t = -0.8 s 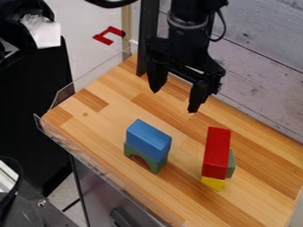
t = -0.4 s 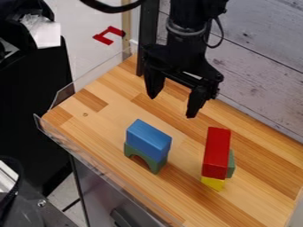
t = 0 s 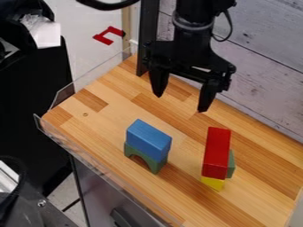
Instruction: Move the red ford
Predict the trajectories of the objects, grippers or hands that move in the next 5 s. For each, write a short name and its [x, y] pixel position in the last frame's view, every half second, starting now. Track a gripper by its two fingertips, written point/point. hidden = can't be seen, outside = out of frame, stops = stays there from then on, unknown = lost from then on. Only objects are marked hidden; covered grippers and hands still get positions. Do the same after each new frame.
red rectangular block: [216, 153] [216, 153] [216, 153] [216, 153] [216, 153] [216, 153] [217, 153] [218, 153] [215, 133] [201, 106] [187, 90]
black robot gripper: [159, 97]/[202, 112] [187, 109]/[233, 123] [188, 127]/[234, 142] [200, 132]/[247, 146] [204, 137]/[250, 150] [200, 148]/[246, 160] [199, 157]/[241, 168] [201, 164]/[235, 169] [197, 144]/[229, 149] [184, 115]/[215, 121] [170, 96]/[199, 103]

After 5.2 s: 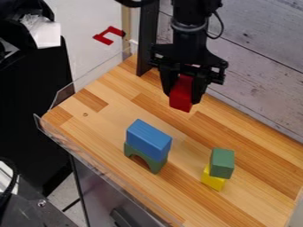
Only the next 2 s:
red rectangular block: [185, 90] [185, 104] [193, 114] [194, 122] [191, 128]
black robot gripper: [168, 96]/[195, 104] [169, 108]/[194, 118] [177, 117]/[201, 128] [179, 124]/[203, 136] [176, 131]/[199, 141]

